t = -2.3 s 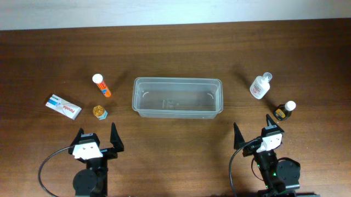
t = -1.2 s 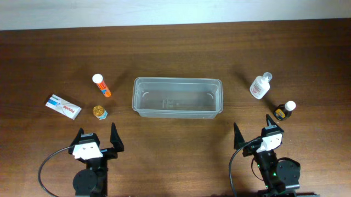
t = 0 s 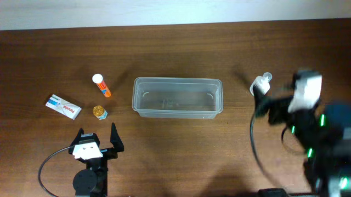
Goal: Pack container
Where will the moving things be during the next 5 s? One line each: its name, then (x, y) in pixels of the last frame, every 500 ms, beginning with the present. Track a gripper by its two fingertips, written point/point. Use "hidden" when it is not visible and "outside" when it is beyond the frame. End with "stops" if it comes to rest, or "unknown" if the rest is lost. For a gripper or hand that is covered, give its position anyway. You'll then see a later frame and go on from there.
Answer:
white plastic bottle: (261, 86) (261, 86) (261, 86) (261, 86) (260, 86) (264, 75) (240, 74) (213, 80) (210, 85) (208, 88) (208, 89)
robot's right gripper: (254, 84)/(289, 76) (256, 69)/(285, 66) (248, 79)/(272, 78) (251, 86)/(268, 85) (257, 85)/(262, 85) (261, 77)/(266, 77) (238, 67)/(244, 66) (207, 78)/(213, 76) (206, 83)/(211, 82) (205, 89)/(210, 88) (204, 87)/(209, 86)

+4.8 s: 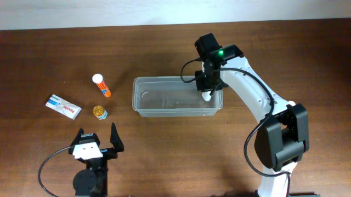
robot's right gripper: (204, 88)/(209, 87) (203, 87)/(209, 86) (203, 86)/(210, 86) (203, 85)/(211, 84) (205, 82)/(214, 81) (213, 77)/(223, 76) (256, 68)/(269, 70) (298, 93)/(312, 98) (289, 99)/(301, 103) (283, 102)/(295, 106) (283, 106)/(288, 108)

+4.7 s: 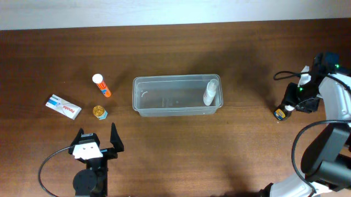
dark bottle with white cap: (284, 111) (284, 113) (282, 99) (271, 88) (225, 86) (212, 88) (207, 90) (204, 93) (203, 96) stops
robot's right gripper: (282, 104)/(293, 108) (283, 106)/(287, 108) (285, 103)/(289, 105) (269, 76)/(274, 76) (214, 81)/(219, 79) (203, 84)/(207, 82) (201, 87)/(205, 85) (198, 92)/(202, 90) stops

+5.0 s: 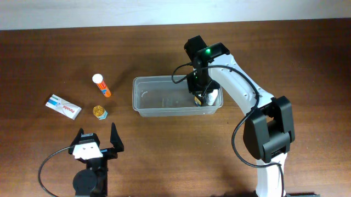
robot's left gripper: (83, 129)/(112, 124) (83, 129)/(112, 124) (83, 129)/(112, 124) (83, 129)/(112, 124) (83, 129)/(112, 124) (83, 129)/(112, 124) (83, 129)/(112, 124) (83, 129)/(112, 124) (84, 129)/(113, 124) (74, 121)/(106, 117) (68, 100)/(101, 96)
robot's right gripper: (197, 93)/(201, 93) (197, 93)/(203, 93) (197, 92)/(205, 93) (194, 92)/(206, 91) (196, 90)/(207, 86) (193, 77)/(206, 73) (191, 69)/(214, 62) (240, 45)/(270, 47) (292, 42)/(322, 53) stops

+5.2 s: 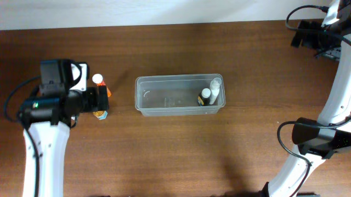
robot's left gripper: (74, 99)/(105, 97) (88, 107)/(114, 107) (92, 108)/(115, 108) (93, 107)/(115, 107) (91, 105)/(114, 103) (81, 117)/(104, 108) (86, 123)/(104, 109) (88, 123)/(105, 108) (87, 120)/(105, 107) (93, 118)/(101, 113) (94, 125)/(102, 120)

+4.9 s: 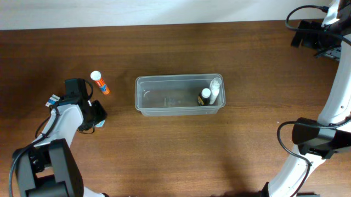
small jar with gold lid: (98, 120) (94, 113) hidden hidden hidden hidden hidden hidden hidden (150, 99) (150, 99)
robot's left gripper: (94, 123)/(102, 118) (89, 113)/(98, 109) (111, 86)/(122, 85) (142, 79)/(153, 80) (149, 92)/(158, 93) (146, 94)/(155, 95) (147, 96)/(156, 98) (146, 96)/(158, 98) (146, 96)/(158, 98) (146, 89)/(159, 91) (142, 85)/(155, 87)

